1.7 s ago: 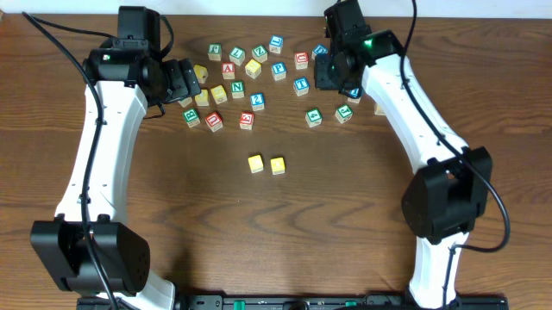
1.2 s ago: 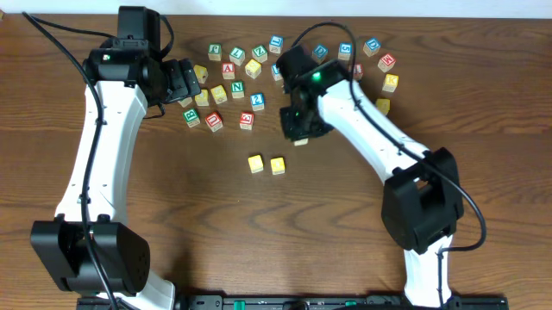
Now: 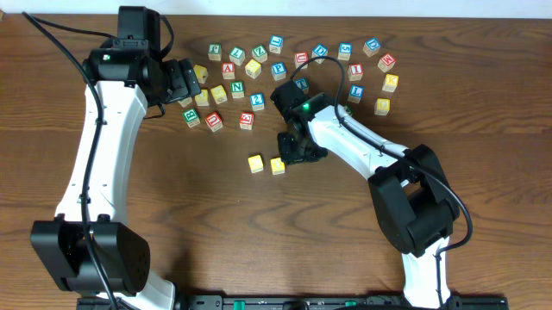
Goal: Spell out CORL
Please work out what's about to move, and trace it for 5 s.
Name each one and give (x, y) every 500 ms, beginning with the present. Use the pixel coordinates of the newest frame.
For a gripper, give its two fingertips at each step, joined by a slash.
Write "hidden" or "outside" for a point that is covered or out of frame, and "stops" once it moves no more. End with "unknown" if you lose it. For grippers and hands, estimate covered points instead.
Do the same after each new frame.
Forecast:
green R block: hidden hidden (294, 154) (297, 162) (298, 166) stops
robot's left gripper: (145, 97)/(189, 85) (145, 97)/(189, 85) (145, 97)/(189, 84) (145, 97)/(189, 84) (145, 97)/(189, 84) (145, 96)/(189, 84) (145, 96)/(189, 84) (145, 96)/(189, 84) (145, 96)/(189, 83) (148, 97)/(191, 85) (163, 87)/(206, 77)
robot's right gripper: (289, 159)/(301, 158) (289, 159)/(301, 158) (287, 154)/(297, 153) (292, 165)/(302, 164) (288, 172)/(307, 171) (292, 166)/(315, 165) (315, 109)/(338, 111) (338, 89)/(364, 94) (343, 91)/(368, 97) (329, 69)/(357, 73) (304, 78)/(344, 79)

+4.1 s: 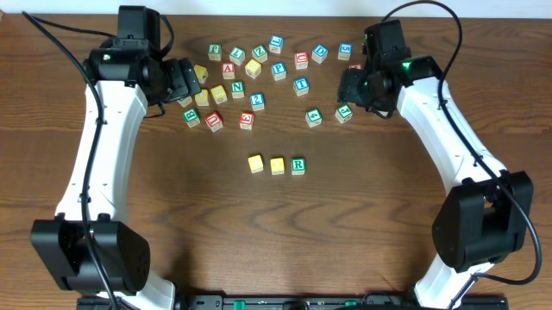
robot's left gripper: (146, 96)/(189, 84) (148, 96)/(191, 84) (167, 87)/(210, 77) (183, 76)/(226, 69) (184, 74)/(227, 67) (184, 77)/(226, 70) (184, 77)/(226, 70) (205, 81)/(246, 77) (205, 82)/(246, 79) (184, 83)/(226, 79) (133, 87)/(176, 76)
robot's right gripper: (339, 91)/(365, 97) (323, 69)/(352, 72) (304, 77)/(344, 79) (335, 70)/(375, 77) (336, 78)/(377, 85) (333, 79)/(373, 85) (330, 77)/(370, 83) (329, 77)/(368, 83) (330, 78)/(368, 84) (345, 76)/(373, 84) (347, 83)/(370, 90)

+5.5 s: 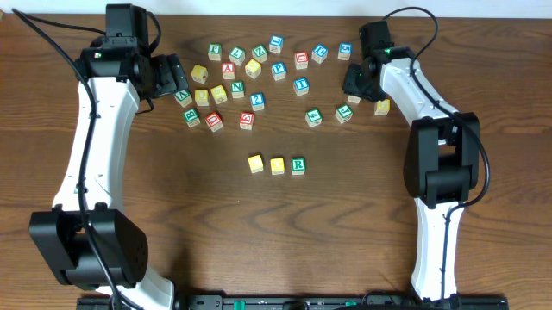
blue L block: (354, 96) (356, 96) (357, 97) (366, 90) (346, 120) (330, 147) (324, 155) (319, 158) (314, 162) stops
robot's right gripper: (350, 88)/(363, 92) (351, 91)/(361, 93) (352, 93)/(360, 95) (363, 81)/(371, 83) (339, 116)/(348, 116) (321, 147)/(330, 146) (322, 153)/(330, 152) (308, 159)/(316, 158) stops

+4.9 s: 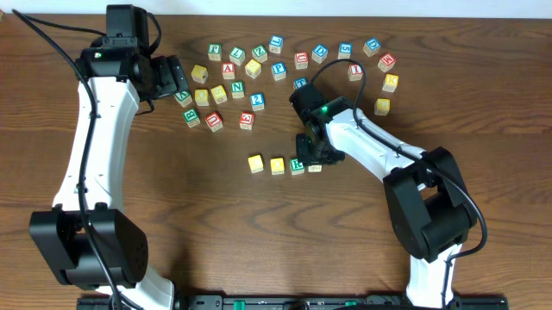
robot's left gripper: (132, 92)/(176, 81) (132, 92)/(176, 81) (132, 93)/(176, 81) (133, 93)/(175, 81) (123, 94)/(169, 81) (146, 107)/(190, 98) (149, 105)/(192, 96) stops
robot's right gripper: (308, 160)/(320, 160) (307, 160)/(321, 160) (306, 159)/(322, 159) (305, 156)/(322, 155) (299, 144)/(316, 142) (328, 144)/(344, 144) (334, 168)/(349, 169) (327, 183)/(341, 183) (325, 181)/(338, 181) (324, 177)/(337, 177) (321, 179)/(333, 180)

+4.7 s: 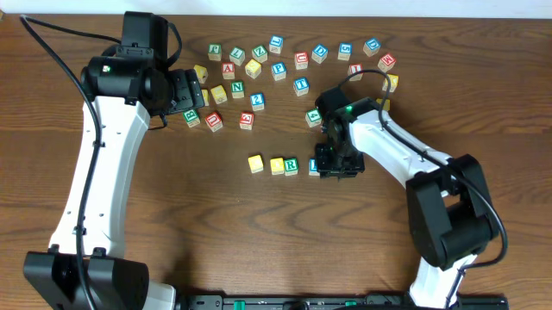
blue L block: (316, 167) (315, 164) (316, 163) (316, 163) (309, 164) (302, 164) stops
robot's left gripper: (149, 103)/(192, 95) (149, 102)/(192, 93) (149, 102)/(192, 93) (149, 101)/(192, 92) (149, 100)/(192, 92) (149, 100)/(192, 92) (150, 101)/(193, 92) (153, 110)/(194, 101) (179, 133)/(215, 128) (193, 152)/(219, 148) (196, 154)/(220, 149)
robot's right gripper: (322, 176)/(335, 176) (323, 182)/(332, 183) (327, 162)/(337, 162) (332, 165)/(342, 165) (314, 167)/(324, 167) (312, 166)/(322, 166) (312, 154)/(323, 155) (306, 156)/(316, 156) (305, 155)/(316, 155) (307, 153)/(321, 154) (301, 150)/(331, 152)

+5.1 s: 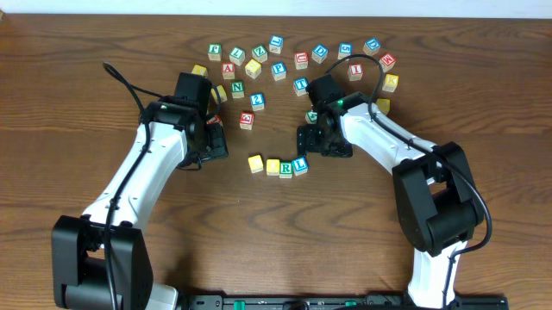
robot's left gripper: (196, 154)/(220, 149) (200, 156)/(224, 152) (200, 161)/(224, 157) (201, 157)/(225, 153) (205, 161)/(228, 156) (206, 161)/(229, 156) (206, 160)/(229, 156) (206, 160)/(229, 156) (214, 170)/(235, 166) (216, 167)/(237, 163) (220, 165)/(241, 161)
robot's right gripper: (300, 150)/(331, 152) (300, 150)/(331, 152) (299, 150)/(332, 152) (299, 150)/(332, 152) (295, 137)/(325, 138) (288, 119)/(316, 117) (303, 94)/(337, 95) (305, 97)/(342, 98) (308, 99)/(346, 100) stops

